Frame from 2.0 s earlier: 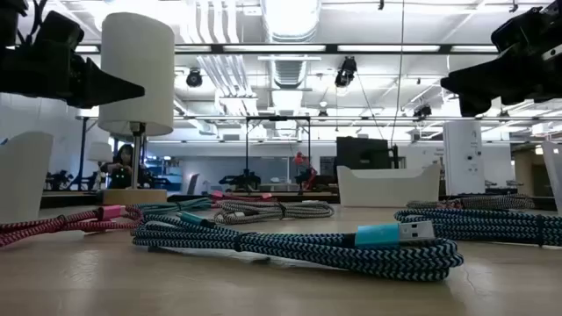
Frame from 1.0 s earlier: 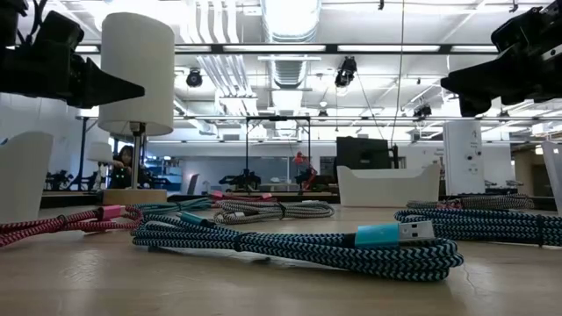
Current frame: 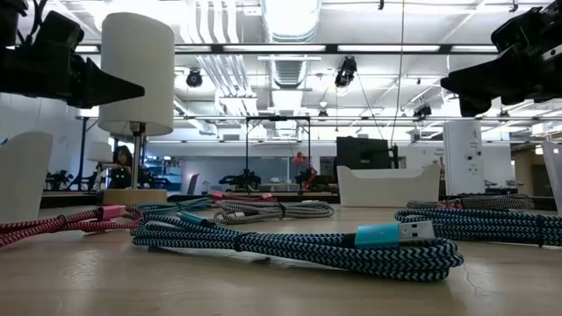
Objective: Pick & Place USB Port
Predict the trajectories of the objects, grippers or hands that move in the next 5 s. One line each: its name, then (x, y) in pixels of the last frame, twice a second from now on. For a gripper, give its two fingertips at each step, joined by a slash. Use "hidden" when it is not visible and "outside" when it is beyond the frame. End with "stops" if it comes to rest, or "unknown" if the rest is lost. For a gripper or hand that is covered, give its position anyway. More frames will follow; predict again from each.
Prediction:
robot's right gripper: (447, 79)/(442, 84) (447, 80)/(442, 83) (447, 80)/(442, 84) (447, 80)/(442, 83) (447, 80)/(442, 84) (447, 80)/(442, 83) (447, 80)/(442, 83) (447, 79)/(442, 81) (447, 79)/(442, 82) (446, 65)/(441, 69) (441, 43)/(436, 49)

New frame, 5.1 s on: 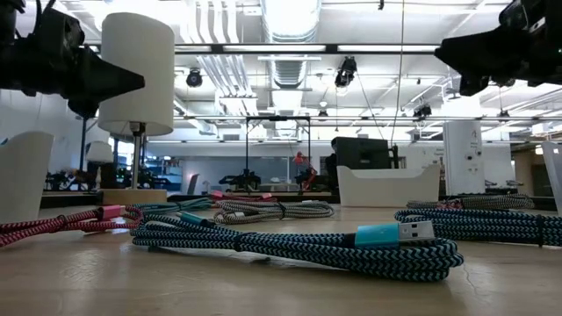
black-and-white braided USB cable: (472, 204) (472, 204) (472, 204) (472, 204) (472, 204) (472, 203) (463, 191) (420, 140) (385, 120) hidden hidden
robot's left gripper: (140, 87)/(140, 85) (141, 74)/(141, 70) (141, 57)/(141, 47) (139, 39)/(140, 28) (155, 53)/(156, 44) (166, 62)/(170, 54) (161, 61)/(168, 56) (161, 61)/(168, 56) (163, 56)/(170, 51) stops
robot's right gripper: (440, 47)/(434, 53) (423, 85)/(418, 94) (438, 107)/(438, 113) (448, 170)/(451, 172) (451, 189)/(456, 188) (464, 212)/(469, 209) (453, 197)/(454, 197) (408, 134)/(408, 134) (381, 124)/(381, 124) (387, 179)/(387, 179) (375, 191)/(375, 190)

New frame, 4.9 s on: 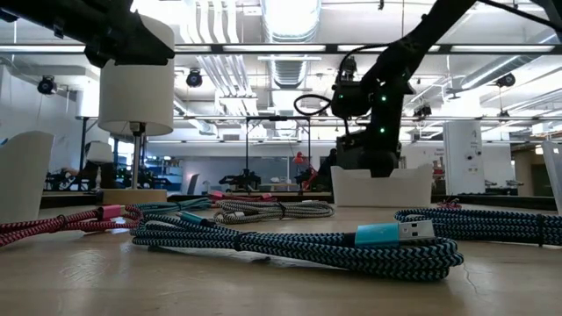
black-and-white braided USB cable: (283, 205) (283, 205) (283, 205) (283, 205) (283, 205) (284, 204) (301, 169) (333, 137) (370, 146) (375, 168) hidden
robot's right gripper: (376, 191)/(376, 191) (373, 181)/(375, 178) (360, 158)/(362, 155) (313, 161)/(316, 159) (294, 190)/(297, 188) (295, 212)/(296, 210) (314, 170)/(314, 170) (359, 123)/(360, 123) (391, 150)/(391, 150) (382, 177)/(383, 177) (384, 189)/(385, 189)

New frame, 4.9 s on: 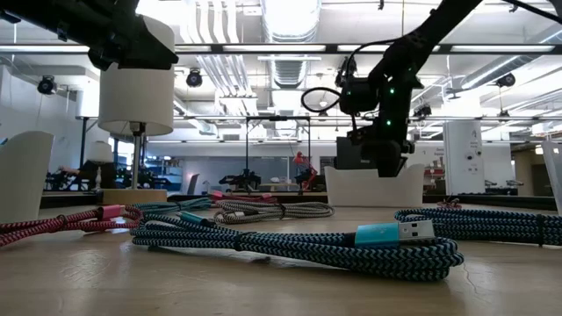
black-and-white braided USB cable: (273, 212) (273, 212) (273, 212) (273, 212) (273, 212) (273, 212) (274, 212) (293, 205) (323, 161) (353, 151) (375, 167)
robot's left gripper: (166, 60)/(174, 56) (166, 60)/(174, 56) (166, 60)/(174, 56) (166, 60)/(174, 56) (168, 60)/(174, 56) (188, 61)/(193, 53) (200, 98)/(207, 95) (201, 106)/(209, 103) stops
robot's right gripper: (384, 189)/(384, 189) (383, 190)/(386, 188) (376, 173)/(380, 171) (330, 142)/(331, 144) (316, 171)/(312, 171) (300, 193)/(296, 193) (306, 220)/(302, 218) (314, 208)/(313, 208) (350, 158)/(350, 158) (372, 150)/(372, 150) (387, 167)/(387, 167)

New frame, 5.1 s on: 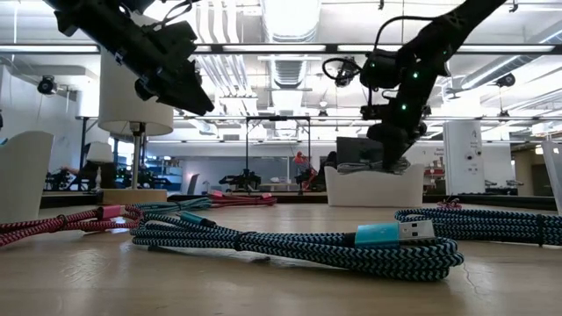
pink braided USB cable: (241, 199) (241, 199) (241, 199) (241, 199) (241, 199) (241, 199) (241, 199) (241, 199) (241, 199) (243, 201) (259, 188)
robot's left gripper: (201, 107)/(208, 105) (201, 107)/(208, 105) (201, 107)/(208, 105) (201, 107)/(208, 104) (201, 106)/(209, 104) (205, 105)/(213, 101) (225, 134)/(233, 135) (240, 169)/(249, 172) (228, 186)/(238, 192) (231, 198)/(235, 200) (251, 183)/(251, 183)
robot's right gripper: (385, 168)/(385, 168) (394, 180)/(395, 179) (393, 181)/(394, 180) (387, 179)/(392, 177) (352, 137)/(357, 137) (343, 113)/(345, 116) (348, 131)/(350, 134) (350, 133)/(352, 137) stops

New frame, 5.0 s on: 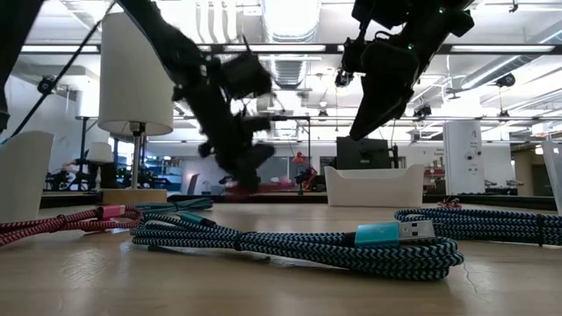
pink braided USB cable: (259, 188) (257, 94) (162, 69) (64, 54) (4, 96) hidden hidden hidden hidden hidden hidden
white plastic bin: (12, 180) (12, 180) (12, 180) (12, 180) (15, 180) (29, 181) stops
robot's left gripper: (251, 183)/(251, 183) (248, 92)/(248, 92) (156, 66)/(156, 65) (11, 16)/(11, 15) outside outside outside outside (35, 85)/(41, 73) (69, 120)/(75, 109) (76, 161)/(80, 155)
robot's right gripper: (352, 136)/(353, 138) (351, 135)/(352, 138) (345, 131)/(347, 134) (349, 137)/(351, 140) (352, 146)/(354, 149) (337, 134)/(338, 137) (337, 134)/(338, 137) (335, 133)/(337, 135) (330, 128)/(332, 131) stops

